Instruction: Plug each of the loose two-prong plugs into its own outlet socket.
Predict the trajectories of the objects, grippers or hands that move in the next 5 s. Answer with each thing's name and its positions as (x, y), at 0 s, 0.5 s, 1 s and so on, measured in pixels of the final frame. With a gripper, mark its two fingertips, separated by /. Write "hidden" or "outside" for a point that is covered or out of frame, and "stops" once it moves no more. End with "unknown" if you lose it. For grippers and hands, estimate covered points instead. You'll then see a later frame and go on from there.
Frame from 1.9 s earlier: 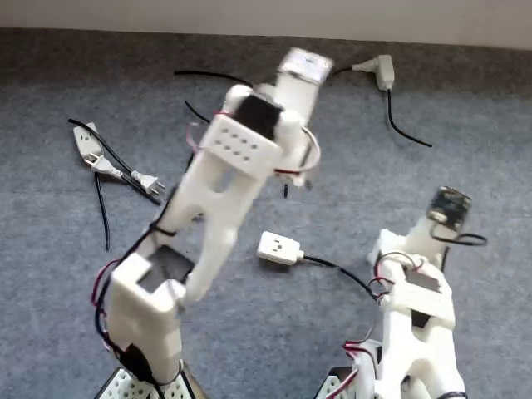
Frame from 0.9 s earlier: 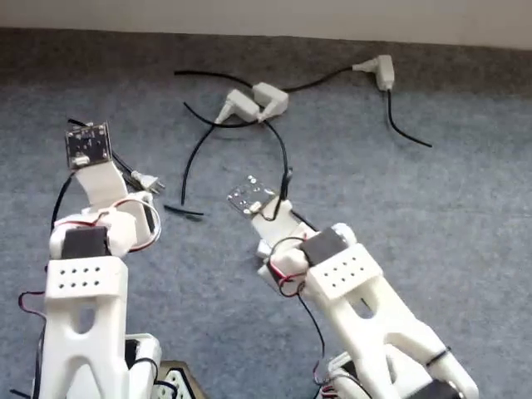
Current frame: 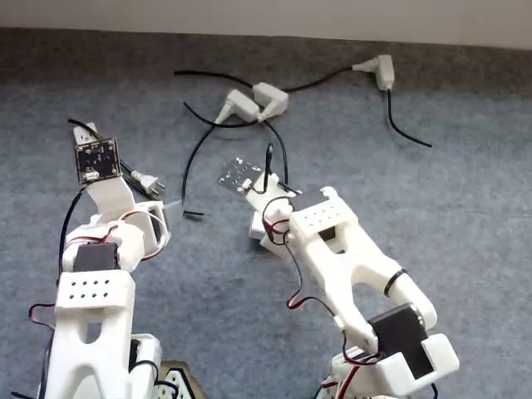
white outlet socket with black cord: (269, 232) (267, 219) (268, 217) (269, 220) (283, 206) (289, 198) (285, 198) (282, 203) (295, 195) (288, 197) (275, 215)
right gripper: (279, 234)/(289, 225) (283, 216)/(293, 207) (283, 212)/(293, 204) (281, 215)/(291, 207) (294, 200)/(304, 192) (299, 190)/(309, 182) (295, 187)/(305, 179) (291, 193)/(301, 186) (304, 190)/(314, 188) (296, 193)/(306, 198) (272, 206)/(282, 211)

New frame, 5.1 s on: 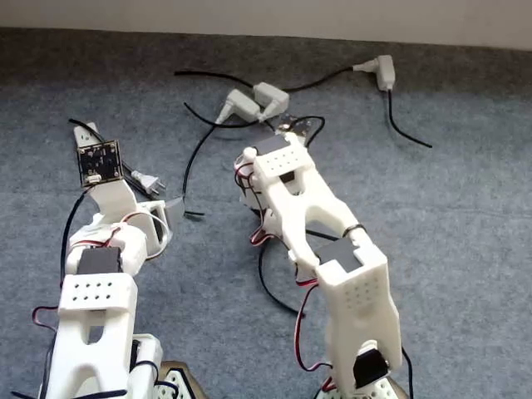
white outlet socket with black cord: (274, 218) (261, 219) (245, 208) (251, 209) stops
white two-prong plug with black cord: hidden hidden hidden hidden hidden hidden (104, 166) (104, 166) (110, 161) (114, 158) (114, 158)
left gripper: (119, 216)/(182, 199) (119, 216)/(182, 199) (119, 216)/(182, 199) (119, 216)/(182, 198) (121, 215)/(182, 194) (113, 183)/(163, 154) (86, 162)/(125, 142) (90, 172)/(121, 153) (95, 164)/(130, 140) (98, 160)/(136, 134) (96, 165)/(130, 143)
right gripper: (269, 209)/(278, 214) (262, 209)/(272, 215) (253, 204)/(263, 210) (281, 179)/(291, 185) (395, 132)/(405, 140) (371, 199)/(394, 209) (344, 280)/(374, 284) stops

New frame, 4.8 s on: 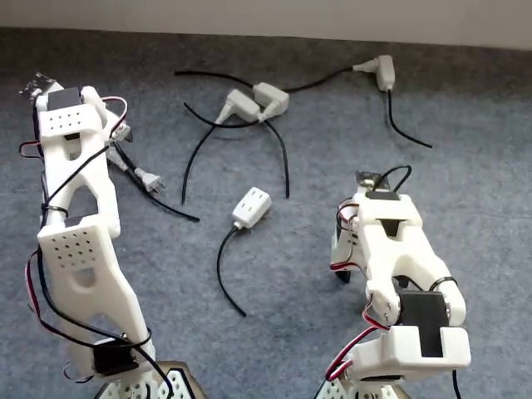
white two-prong plug with black cord: (114, 158) (114, 158) (112, 160) (111, 162) (110, 162) (110, 162) hidden hidden hidden (227, 219) (232, 174)
left gripper: (95, 162)/(130, 139) (98, 169)/(131, 150) (98, 167)/(125, 151) (98, 165)/(118, 152) (100, 166)/(116, 155) (102, 167)/(115, 157) (131, 168)/(142, 166) (159, 170)/(168, 174) (189, 188)/(199, 197) (217, 212)/(231, 220) (226, 175)/(246, 176)

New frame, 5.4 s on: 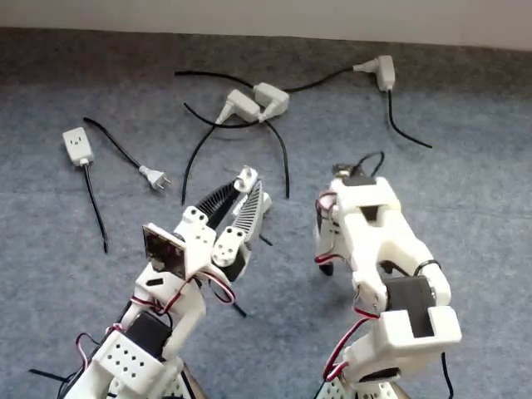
white two-prong plug with black cord: (244, 183) (253, 195) (254, 195) hidden hidden (264, 212) (266, 204) (270, 195) (233, 183) hidden hidden
left gripper: (238, 181)/(260, 182) (247, 191)/(269, 193) (250, 193)/(272, 195) (258, 198)/(278, 205) (261, 197)/(281, 205) (263, 193)/(283, 202) (265, 187)/(283, 199) (267, 189)/(284, 193) (228, 179)/(245, 178) (229, 178)/(245, 175) (236, 170)/(250, 161)
right gripper: (327, 273)/(357, 276) (334, 178)/(363, 180) (293, 190)/(327, 181) (260, 215)/(289, 202) (269, 208)/(286, 200) (274, 202)/(288, 195) (278, 191)/(292, 186) (383, 140)/(410, 140) (424, 198)/(446, 205) (389, 273)/(408, 281) (384, 281)/(404, 288)

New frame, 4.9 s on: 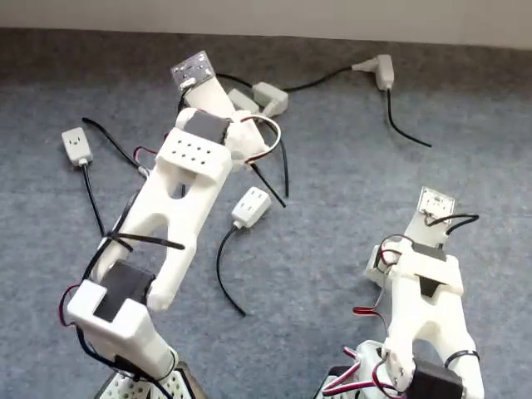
white two-prong plug with black cord: hidden (251, 183) (254, 185) (251, 189) (248, 187) (253, 187) (261, 193) (258, 192) (254, 191) stops
left gripper: (234, 167)/(249, 158) (243, 182)/(256, 172) (246, 185)/(259, 175) (243, 190)/(257, 179) (240, 188)/(254, 177) (245, 188)/(259, 178) (254, 195)/(267, 185) (251, 194)/(264, 183) (247, 193)/(261, 182) stops

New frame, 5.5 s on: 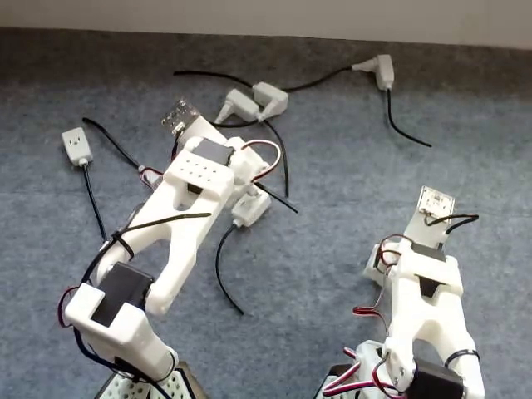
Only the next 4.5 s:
white outlet socket with black cord: (250, 207) (244, 202) (241, 214) (236, 224) (230, 231) hidden hidden (207, 224) (213, 236) (213, 236)
white two-prong plug with black cord: (249, 188) (244, 181) (246, 193) (244, 205) (240, 213) hidden hidden (219, 214) (235, 239) (235, 239)
left gripper: (243, 190)/(256, 179) (237, 182)/(251, 172) (238, 192)/(253, 183) (236, 202)/(252, 198) (224, 220)/(242, 219) (209, 234)/(227, 237) (191, 220)/(217, 221) (141, 164)/(205, 147) (40, 148)/(96, 108) (56, 262)/(105, 235)
right gripper: (384, 281)/(404, 288) (384, 281)/(404, 288) (384, 281)/(404, 288) (384, 281)/(404, 288) (384, 281)/(404, 288) (384, 281)/(404, 288) (384, 281)/(404, 288) (384, 281)/(404, 288) (372, 275)/(392, 281) (325, 221)/(347, 217)

